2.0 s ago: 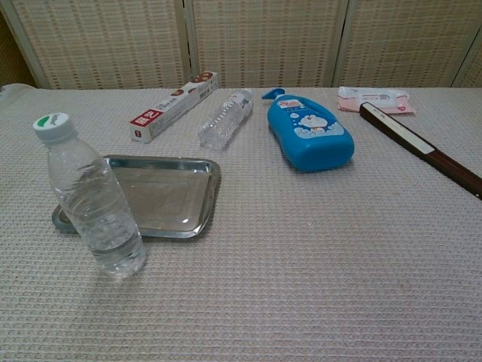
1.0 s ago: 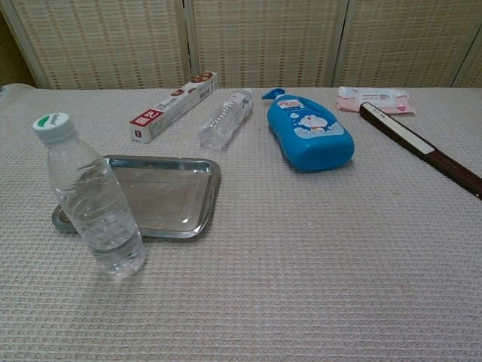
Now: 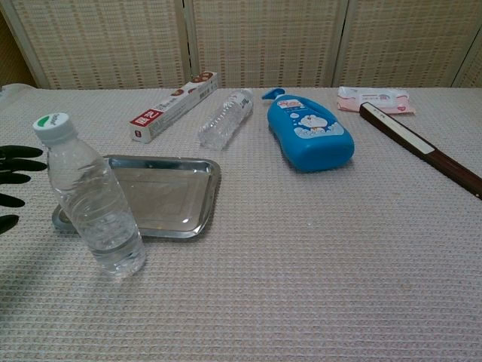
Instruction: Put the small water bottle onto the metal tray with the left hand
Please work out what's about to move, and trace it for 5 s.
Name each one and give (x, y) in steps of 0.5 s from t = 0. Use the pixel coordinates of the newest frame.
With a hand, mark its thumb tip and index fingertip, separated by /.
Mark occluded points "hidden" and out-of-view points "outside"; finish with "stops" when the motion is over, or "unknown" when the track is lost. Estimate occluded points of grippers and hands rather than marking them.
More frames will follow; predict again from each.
clear water bottle with white and green cap: (93, 198) (96, 198) (112, 193) (106, 174) (62, 131) (41, 92) (29, 76) (27, 83) (33, 82) (31, 85) (22, 57)
left robot hand: (17, 219)/(42, 152) (80, 233)/(96, 161) (123, 222)/(120, 152) (120, 198)/(122, 150) (76, 153)/(82, 111) (54, 101)/(58, 67) (42, 83)/(43, 50) (41, 100)/(40, 63) (44, 89)/(45, 58) (45, 96)/(46, 64) (36, 46)/(34, 30)

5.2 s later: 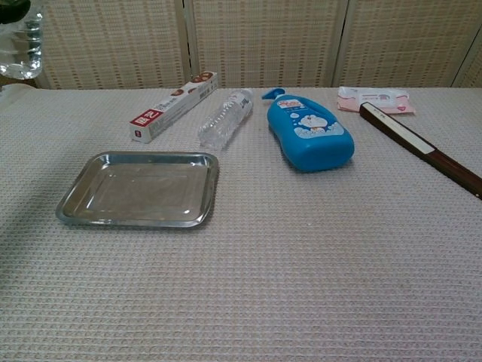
clear water bottle with white and green cap: (18, 35) (27, 64) (42, 70) (74, 111) (98, 114) (106, 130) (96, 128) (90, 130) (91, 138) stops
left robot hand: (29, 3)/(26, 0) (46, 78)/(45, 46) (61, 69)/(59, 46) (91, 123)/(84, 94) (115, 125)/(104, 97) (123, 139)/(110, 112) (113, 136)/(84, 97) (104, 139)/(76, 98) (106, 156)/(82, 111) (94, 176)/(82, 122) (30, 181)/(38, 121)

